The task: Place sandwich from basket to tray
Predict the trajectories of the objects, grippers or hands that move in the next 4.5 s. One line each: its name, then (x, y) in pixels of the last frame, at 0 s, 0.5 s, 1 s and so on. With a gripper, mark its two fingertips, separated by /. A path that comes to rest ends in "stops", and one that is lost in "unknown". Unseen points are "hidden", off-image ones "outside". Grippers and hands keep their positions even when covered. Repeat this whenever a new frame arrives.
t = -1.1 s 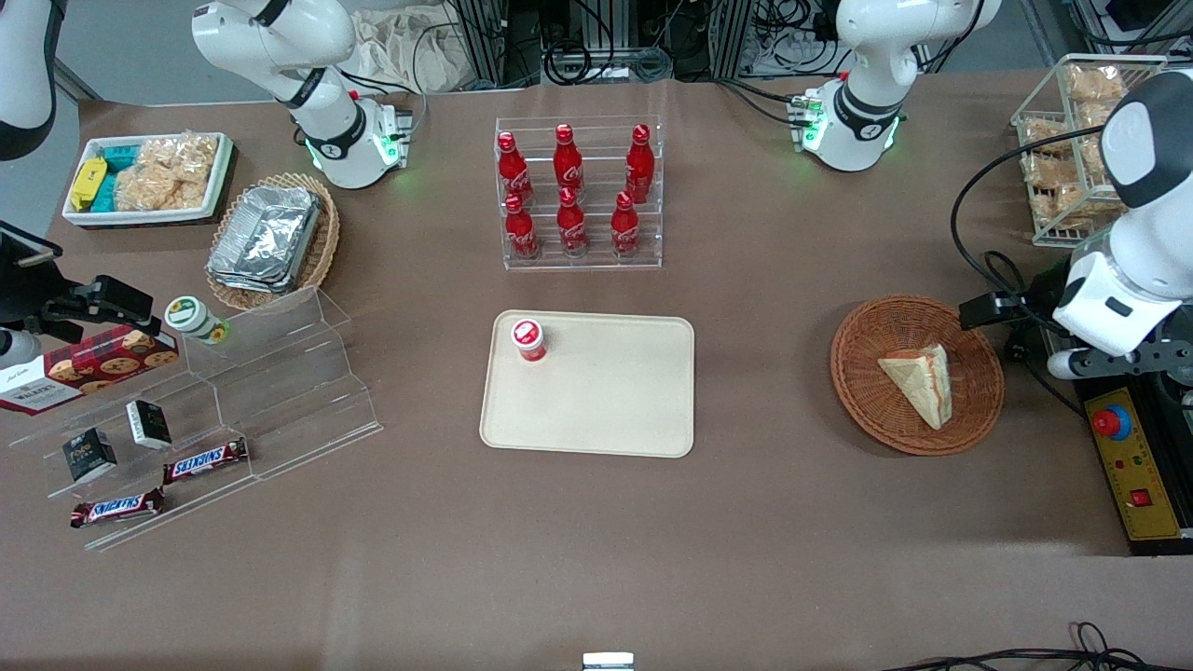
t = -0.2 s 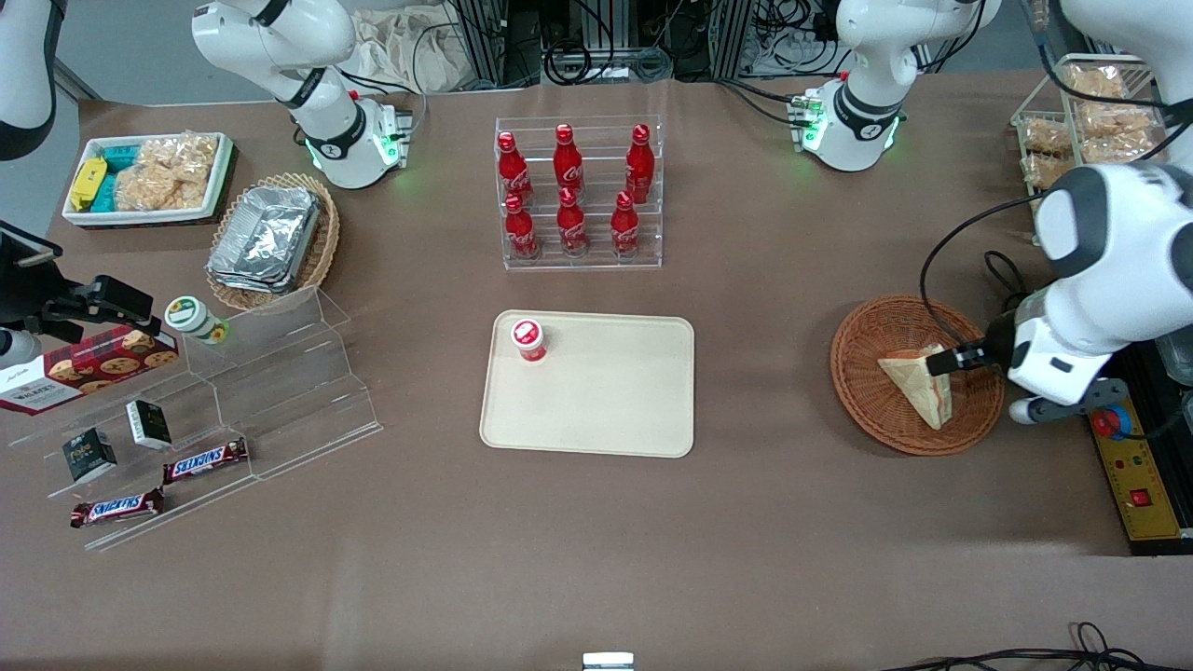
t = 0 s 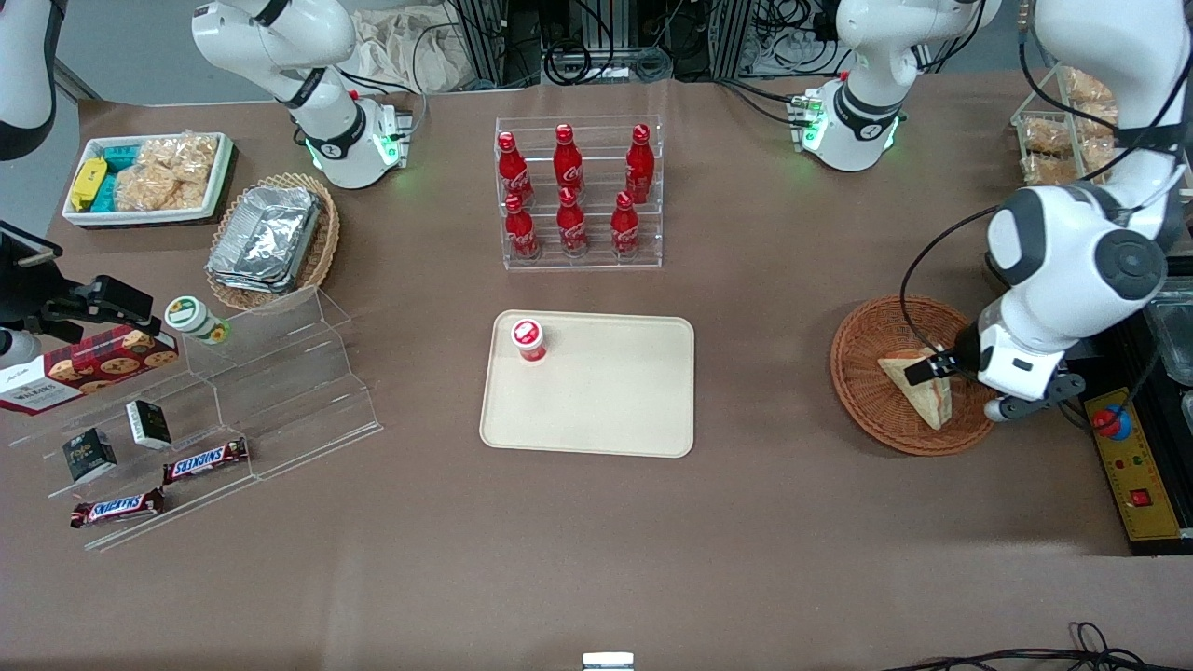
wrapped triangular sandwich: (921, 382) (921, 382) (920, 381) (919, 379) (917, 377) hidden hidden hidden (656, 401) (656, 401)
right gripper: (908, 367)/(913, 382) (903, 373)/(910, 388) (902, 377)/(913, 391) (903, 365)/(917, 380) (904, 353)/(920, 369) (829, 364)/(848, 377) (735, 381)/(757, 389) (645, 397)/(669, 401) (669, 380)/(698, 385) (756, 349)/(786, 358)

